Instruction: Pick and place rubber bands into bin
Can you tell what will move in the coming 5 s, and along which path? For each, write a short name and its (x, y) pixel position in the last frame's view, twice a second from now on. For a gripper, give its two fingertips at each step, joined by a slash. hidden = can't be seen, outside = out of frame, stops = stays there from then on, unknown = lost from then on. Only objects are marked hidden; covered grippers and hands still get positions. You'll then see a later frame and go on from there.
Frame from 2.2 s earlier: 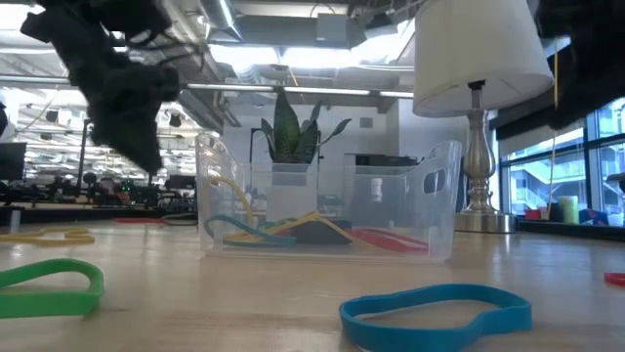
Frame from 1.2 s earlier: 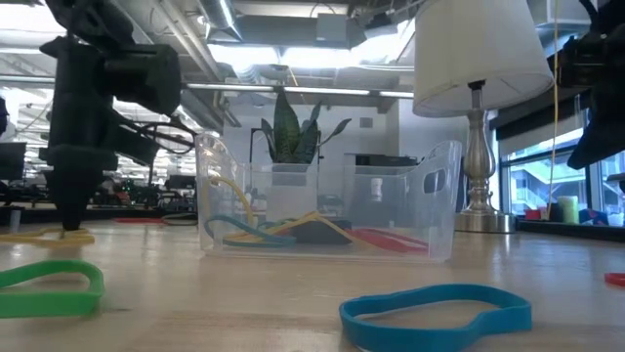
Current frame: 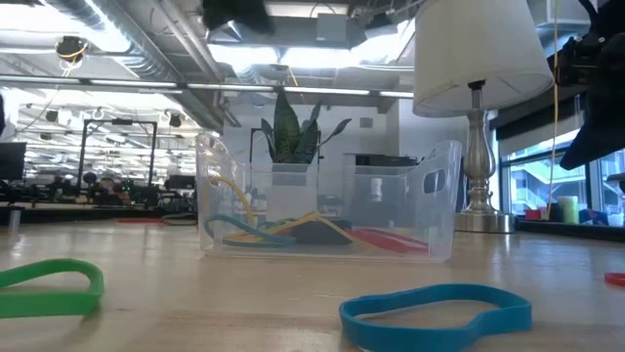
green rubber band: hidden hidden hidden hidden hidden hidden hidden hidden hidden (279, 81) (328, 117)
robot's left gripper: (271, 35)/(271, 35) (336, 98)/(336, 98) (379, 164)/(379, 164) (366, 165)/(371, 160) (317, 121)/(321, 119) (260, 137)/(261, 137) (247, 176)/(253, 175) (237, 221)/(241, 222) (233, 203)/(233, 203) (263, 100)/(263, 100) (305, 121)/(306, 121)
robot's right gripper: (566, 168)/(566, 168) (564, 165)/(564, 165) (564, 164)/(564, 165) (564, 164)/(564, 165) (564, 166)/(564, 167) (561, 172)/(561, 172) (561, 172)/(561, 172) (549, 173)/(549, 174) stops

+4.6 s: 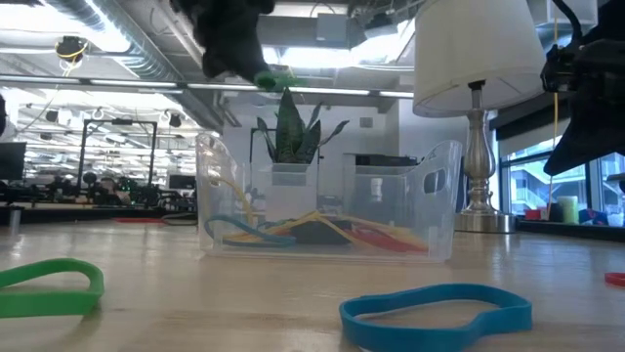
green rubber band: (279, 81) (340, 126) (355, 165) (366, 204) (376, 238) stops
thin red rubber band: (615, 279) (615, 279) (615, 279) (615, 279) (615, 279) (615, 279) (615, 279) (615, 279) (611, 277) (547, 154) (433, 79)
robot's left gripper: (273, 89)/(273, 89) (326, 125)/(326, 125) (377, 176)/(377, 176) (384, 179)/(390, 171) (366, 87)/(370, 80) (266, 72)/(266, 72) (185, 59)/(185, 59) (159, 57)/(159, 57) stops
robot's right gripper: (548, 174)/(548, 174) (549, 174)/(549, 174) (552, 175)/(552, 175) (553, 176)/(553, 176) (550, 172)/(550, 173) (534, 148)/(534, 148) (560, 145)/(560, 146) (622, 259)/outside outside (612, 128)/(612, 128) outside

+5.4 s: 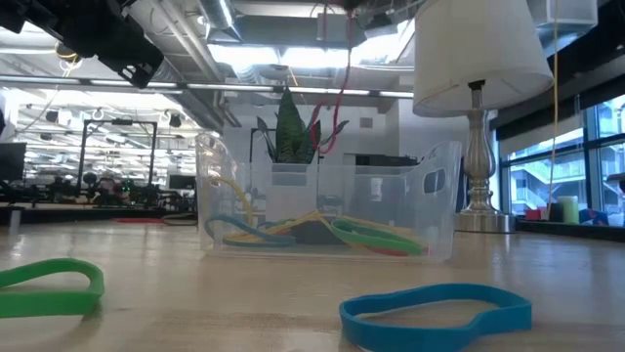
thin red rubber band: (330, 83) (382, 157) (377, 161) (375, 163) (378, 183) (373, 207) (362, 216) stops
robot's left gripper: (158, 55)/(157, 54) (158, 55)/(157, 55) (158, 55)/(157, 55) (158, 55)/(157, 55) (158, 55)/(157, 55) (160, 57)/(160, 56) (162, 54)/(162, 54) (175, 68)/(175, 68) (127, 114)/(126, 106) outside outside
robot's right gripper: (346, 11)/(346, 11) (380, 99)/(380, 99) (380, 111)/(380, 111) (379, 107)/(379, 107) (371, 156)/(371, 156) (376, 168)/(385, 169) (392, 148)/(407, 148) (507, 117)/(507, 118) (551, 178)/(551, 179) (576, 216)/(576, 216) (571, 213)/(571, 213)

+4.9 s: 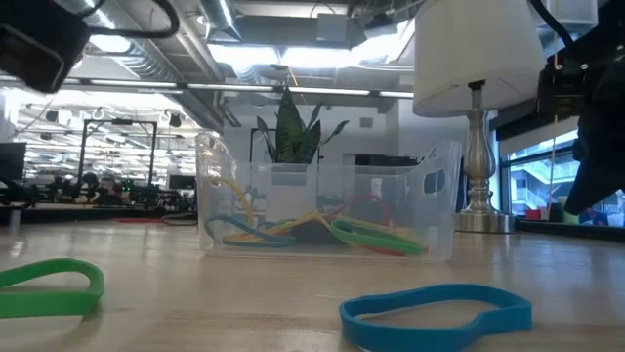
wide black rubber band: hidden hidden (64, 71) (167, 119) (270, 166) (276, 217) stops
robot's left gripper: outside outside (69, 61)/(69, 61) (284, 91)/(284, 91) (270, 155)/(271, 154) (267, 131)/(275, 127) (220, 116)/(224, 116) (171, 169)/(176, 168) (142, 208)/(148, 209) (146, 210)/(149, 211) (143, 212)/(151, 214)
robot's right gripper: (572, 213)/(572, 214) (569, 210)/(569, 211) (569, 210)/(568, 210) (564, 205)/(564, 206) (561, 201)/(560, 202) (560, 201)/(560, 201) (535, 191)/(536, 192) (508, 188)/(509, 189) (483, 182)/(484, 184) (478, 183)/(480, 185) (478, 183)/(480, 184)

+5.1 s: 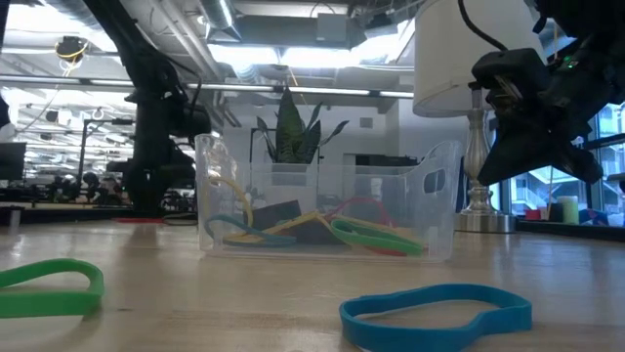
long red rubber band: (140, 220) (140, 220) (146, 204) (151, 159) (255, 129) (330, 158) (327, 209) (325, 197) (337, 221) stops
robot's left gripper: (143, 214)/(152, 216) (143, 223)/(145, 224) (153, 184)/(153, 184) (169, 123)/(169, 123) (280, 46)/(280, 46) (341, 114)/(341, 113) (324, 193)/(328, 192) (319, 153)/(339, 142) (297, 152)/(312, 143) (295, 109)/(301, 100) (244, 94)/(244, 94)
robot's right gripper: (478, 183)/(480, 184) (478, 183)/(479, 184) (481, 186)/(483, 187) (509, 195)/(510, 196) (540, 202)/(540, 203) (562, 201)/(562, 202) (562, 199)/(562, 200) (561, 199)/(561, 200) (559, 197)/(558, 198) (557, 196)/(557, 197) (519, 175)/(520, 176)

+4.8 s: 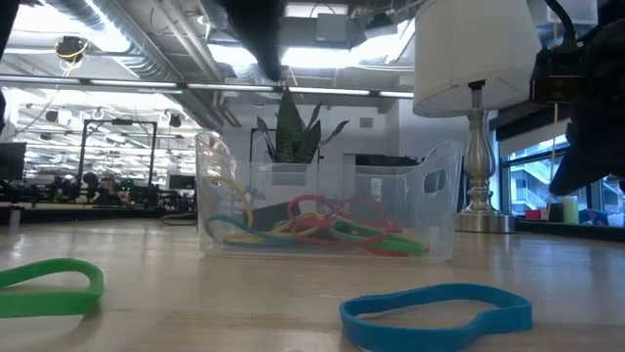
dark teal rubber band: hidden hidden hidden hidden hidden hidden hidden hidden (357, 166) (370, 181) (381, 215)
robot's left gripper: (277, 82)/(277, 82) (203, 95)/(203, 95) (182, 74)/(182, 74) (181, 67)/(181, 67) (172, 68)/(172, 68) (170, 67)/(169, 67) (176, 65)/(176, 65) (177, 32)/(177, 32) (169, 44)/(169, 44) (156, 39)/(156, 39) (159, 43)/(159, 43)
robot's right gripper: (555, 193)/(554, 194) (461, 140)/(461, 141) (408, 146)/(409, 146) (376, 207)/(391, 208) (380, 234)/(400, 233) (387, 236)/(388, 236) (379, 140)/(379, 140) (366, 74)/(366, 74) (364, 135)/(364, 135) (381, 156)/(386, 158) (378, 126)/(392, 136)

